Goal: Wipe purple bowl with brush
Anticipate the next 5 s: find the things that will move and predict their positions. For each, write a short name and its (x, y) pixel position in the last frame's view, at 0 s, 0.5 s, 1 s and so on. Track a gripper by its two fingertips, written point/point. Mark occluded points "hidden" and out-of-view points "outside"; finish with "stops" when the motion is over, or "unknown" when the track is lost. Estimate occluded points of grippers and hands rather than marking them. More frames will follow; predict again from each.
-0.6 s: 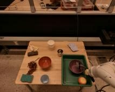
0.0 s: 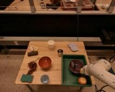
purple bowl: (77, 67) (77, 66) (78, 66) (79, 66) (78, 65) (77, 66) (77, 65) (77, 64) (74, 66) (77, 66) (76, 66)
black-handled dish brush: (79, 69) (81, 68) (82, 67) (83, 67) (80, 70) (85, 71) (82, 69) (79, 68) (84, 71) (84, 67) (79, 68)
robot's right gripper: (82, 71)/(82, 71) (85, 74)/(84, 74) (91, 73)/(90, 73) (86, 69)/(85, 69) (83, 72)/(82, 72) (89, 73)/(88, 73) (88, 68)/(87, 68) (82, 70)/(81, 70) (87, 73)/(87, 73) (88, 69)/(87, 69) (81, 71)/(80, 71)

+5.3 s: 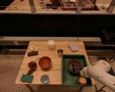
purple bowl: (75, 66) (76, 67) (77, 65) (74, 65) (73, 67) (74, 68) (75, 66) (74, 67) stops
black-handled dish brush: (79, 71) (84, 68) (82, 67) (80, 70) (85, 70) (82, 68) (78, 70) (85, 73) (83, 69) (79, 69) (83, 70)
robot's right gripper: (83, 73)/(82, 73) (89, 72)/(89, 72) (86, 68)/(85, 68) (83, 72)/(82, 72) (89, 74)/(88, 74) (87, 70)/(86, 70) (82, 72)/(81, 72) (89, 75)/(88, 75) (87, 71)/(87, 71) (82, 71)/(82, 71) (86, 73)/(85, 73)

